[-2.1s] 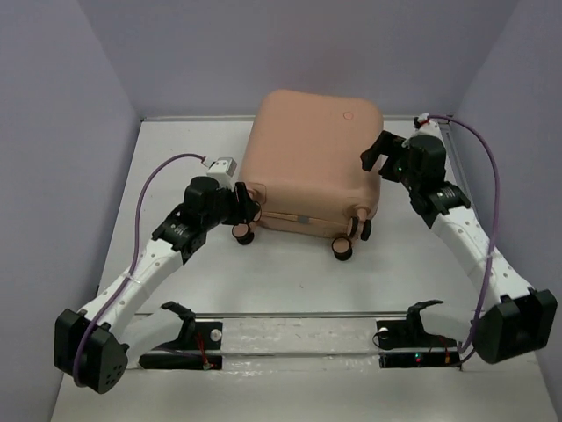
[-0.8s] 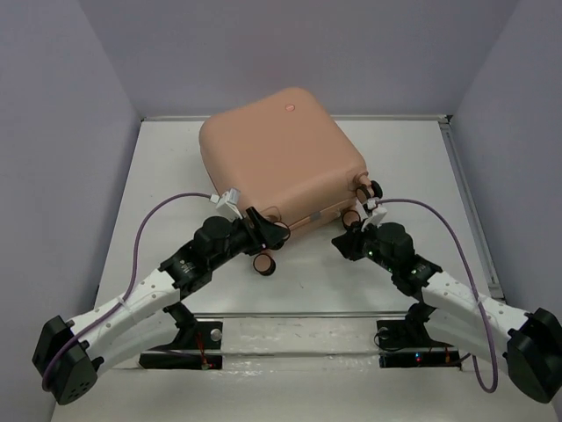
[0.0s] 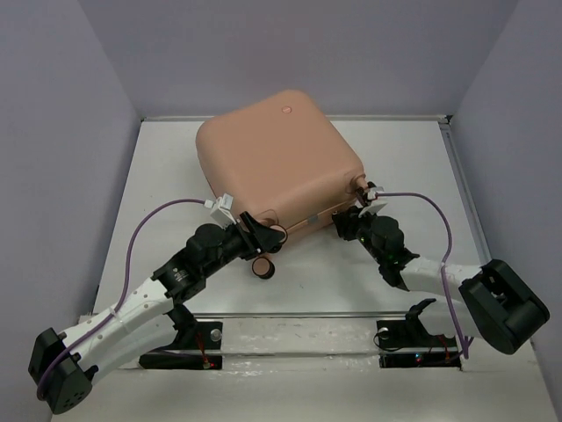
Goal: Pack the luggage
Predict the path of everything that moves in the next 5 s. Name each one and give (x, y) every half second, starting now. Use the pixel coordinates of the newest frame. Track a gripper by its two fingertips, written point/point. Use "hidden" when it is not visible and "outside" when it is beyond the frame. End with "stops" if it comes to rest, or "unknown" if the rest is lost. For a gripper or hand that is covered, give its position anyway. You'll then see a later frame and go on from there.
pink hard-shell suitcase: (280, 171) (278, 171) (282, 168) (290, 162) (289, 166) (285, 167) stops
robot's left gripper: (272, 237)/(283, 233) (272, 237)/(283, 233) (281, 231)/(295, 225) (275, 217)/(288, 209) (271, 230)/(279, 223) (266, 231)/(276, 222) (259, 229)/(268, 219) (247, 230)/(256, 220) (229, 227)/(242, 215) (230, 222)/(242, 211) (236, 224)/(245, 213)
robot's right gripper: (330, 215)/(336, 213) (325, 214)/(325, 214) (273, 247)/(273, 247) (247, 235)/(247, 235) (260, 275)/(279, 261) (251, 248)/(277, 231) (249, 237)/(276, 220) (243, 234)/(268, 215) (227, 233)/(251, 212) (225, 231)/(250, 214) (234, 226)/(252, 216)

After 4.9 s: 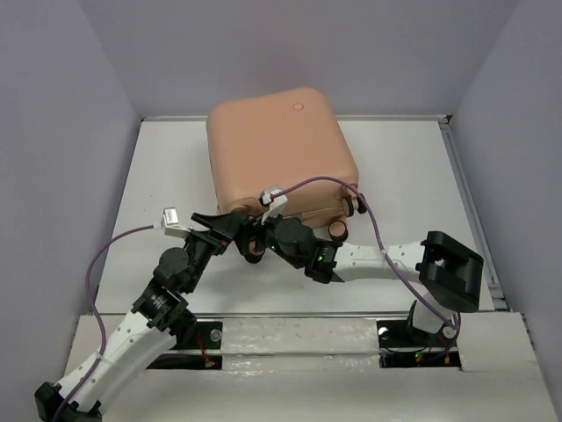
robot's left gripper: (235, 223)/(244, 212) (232, 232)/(244, 222) (240, 252)/(246, 249) (246, 238)/(254, 237) (250, 227)/(255, 226) (250, 227)/(250, 227) (235, 223)/(235, 223) stops
robot's right gripper: (231, 228)/(252, 216) (241, 224)/(260, 214) (251, 225)/(270, 212) (251, 226)/(269, 213) (249, 226)/(268, 212) (254, 227)/(273, 214) (275, 222)/(288, 213) (232, 226)/(258, 215) (230, 214)/(247, 209) (233, 213)/(257, 205) (240, 210)/(252, 204)

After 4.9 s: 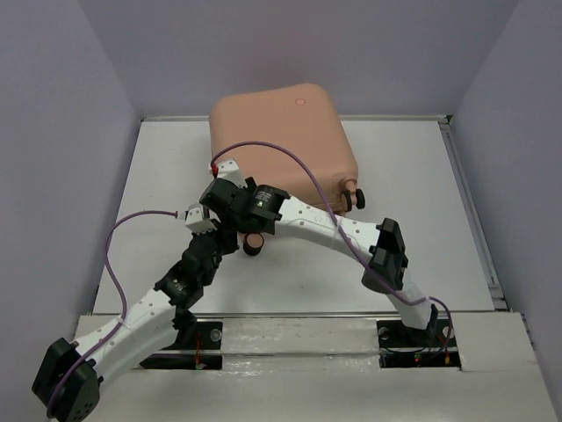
pink hard-shell suitcase: (283, 159) (285, 159) (291, 162) (292, 164) (293, 163) (297, 161) (297, 161) (297, 161) (298, 167) stops
robot's left gripper: (235, 225)/(235, 225) (242, 226)/(242, 226) (212, 215)/(212, 215) (263, 244)/(268, 245) (275, 237)/(288, 241) (283, 235)/(288, 236) (284, 235)/(301, 236) (289, 234)/(289, 234) (254, 230)/(254, 230) (224, 211)/(224, 211) (251, 238)/(261, 238)
robot's right gripper: (236, 216)/(256, 206) (255, 213)/(268, 207) (287, 222)/(301, 215) (293, 225)/(307, 217) (293, 225)/(306, 217) (295, 224)/(308, 216) (293, 225)/(307, 217) (293, 226)/(307, 218) (287, 232)/(301, 225) stops

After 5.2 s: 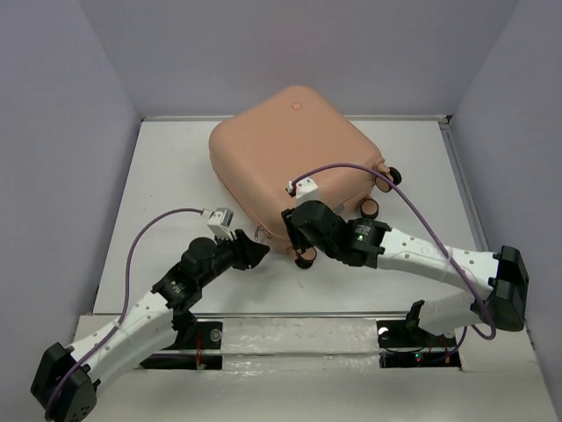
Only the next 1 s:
robot's left gripper: (258, 244)/(268, 246) (206, 203)/(221, 209) (161, 216)/(184, 221)
robot's right gripper: (288, 235)/(302, 228) (269, 266)/(290, 243) (337, 247)/(354, 215)

